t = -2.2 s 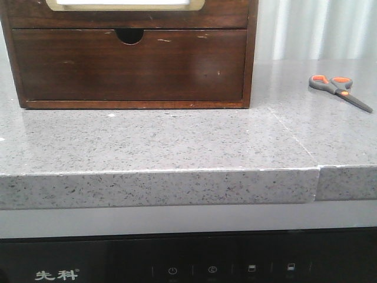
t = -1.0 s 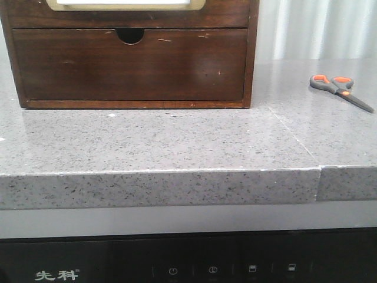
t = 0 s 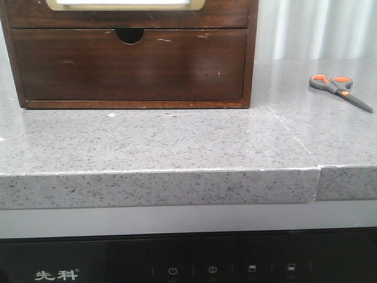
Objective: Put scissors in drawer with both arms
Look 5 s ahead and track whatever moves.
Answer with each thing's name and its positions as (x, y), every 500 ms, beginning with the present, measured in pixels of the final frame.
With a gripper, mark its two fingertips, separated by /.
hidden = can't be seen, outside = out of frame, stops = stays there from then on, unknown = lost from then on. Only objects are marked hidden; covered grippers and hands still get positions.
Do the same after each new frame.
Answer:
wooden drawer with white handle: (128, 14) (128, 14) (128, 14) (128, 14) (128, 14) (129, 14) (133, 16) (136, 18) (139, 21) (143, 24) (143, 25)
left gripper: outside outside outside outside outside (70, 34)/(70, 0) (62, 28)/(62, 0) (55, 22)/(55, 0) (41, 44)/(42, 1) (24, 80)/(28, 2) outside

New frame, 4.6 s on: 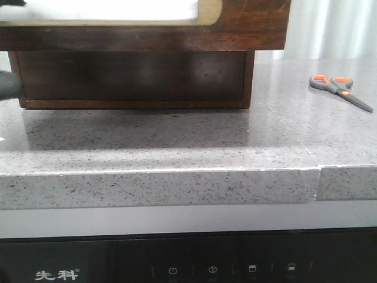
grey and orange scissors: (337, 90) (337, 90) (337, 90) (337, 90) (337, 90) (337, 90) (337, 90) (334, 90) (329, 86) (334, 5) hidden
right gripper: outside outside outside outside outside (371, 58)/(376, 55) (344, 80)/(368, 76) (335, 94)/(351, 93) (339, 85)/(351, 83) (352, 6)/(363, 5) outside

